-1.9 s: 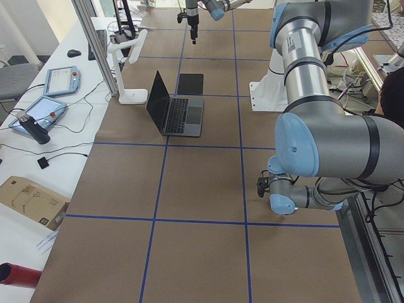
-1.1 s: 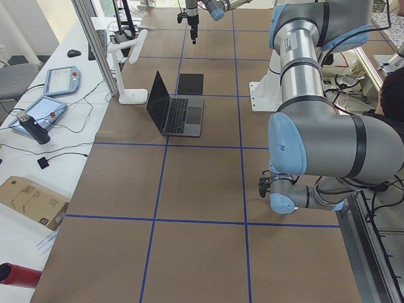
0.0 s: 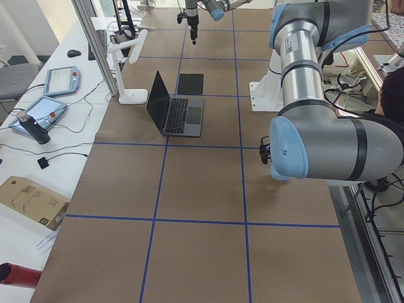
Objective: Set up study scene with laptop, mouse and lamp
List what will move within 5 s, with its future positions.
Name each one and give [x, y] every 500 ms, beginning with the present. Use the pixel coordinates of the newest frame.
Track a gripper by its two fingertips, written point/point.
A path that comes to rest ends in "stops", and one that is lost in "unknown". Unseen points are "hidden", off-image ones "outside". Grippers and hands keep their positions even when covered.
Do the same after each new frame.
white computer mouse: hidden hidden [238, 105] [218, 91] [203, 82] [195, 79] [190, 78] [192, 80] [194, 81] stops
robot's left gripper: [287, 165]/[285, 154] [271, 137]/[268, 128] [239, 107]/[236, 99] [216, 93]/[214, 86] [201, 84]/[201, 78] [194, 81]/[194, 75] [190, 84]/[192, 79] [193, 86]/[195, 81] [195, 86]/[196, 81] [194, 87]/[196, 80] [188, 84]/[191, 76]

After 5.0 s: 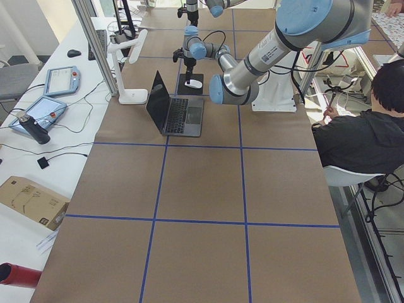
robot's left gripper: [188, 84]/[191, 76] [189, 96]/[192, 87] [179, 130]/[187, 119] [148, 198]/[159, 179] [146, 234]/[157, 211] [151, 245]/[160, 221] [170, 217]/[175, 196] [184, 205]/[188, 184] [187, 214]/[191, 192] [188, 217]/[191, 196] [187, 217]/[191, 196]
robot's right gripper: [194, 39]/[197, 32] [191, 37]/[194, 30] [194, 25]/[195, 18] [201, 13]/[203, 7] [205, 7]/[207, 3] [207, 8]/[210, 3] [208, 8]/[211, 3] [208, 8]/[211, 3] [207, 7]/[210, 3] [206, 6]/[209, 1] [203, 4]/outside

